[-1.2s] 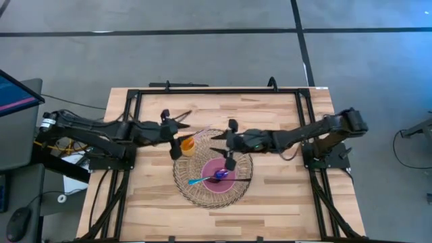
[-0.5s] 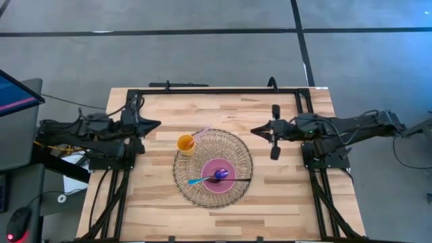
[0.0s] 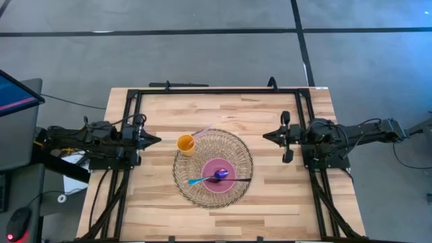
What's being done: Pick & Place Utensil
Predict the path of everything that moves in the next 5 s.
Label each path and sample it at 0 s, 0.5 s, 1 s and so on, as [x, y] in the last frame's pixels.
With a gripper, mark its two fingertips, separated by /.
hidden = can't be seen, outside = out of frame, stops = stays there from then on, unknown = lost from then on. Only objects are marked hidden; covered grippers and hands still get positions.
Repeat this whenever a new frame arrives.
robot's left gripper: [161, 139]/[161, 140] [166, 146]/[166, 146] [169, 153]/[169, 153] stops
robot's right gripper: [262, 137]/[262, 136] [269, 136]/[269, 136] stops

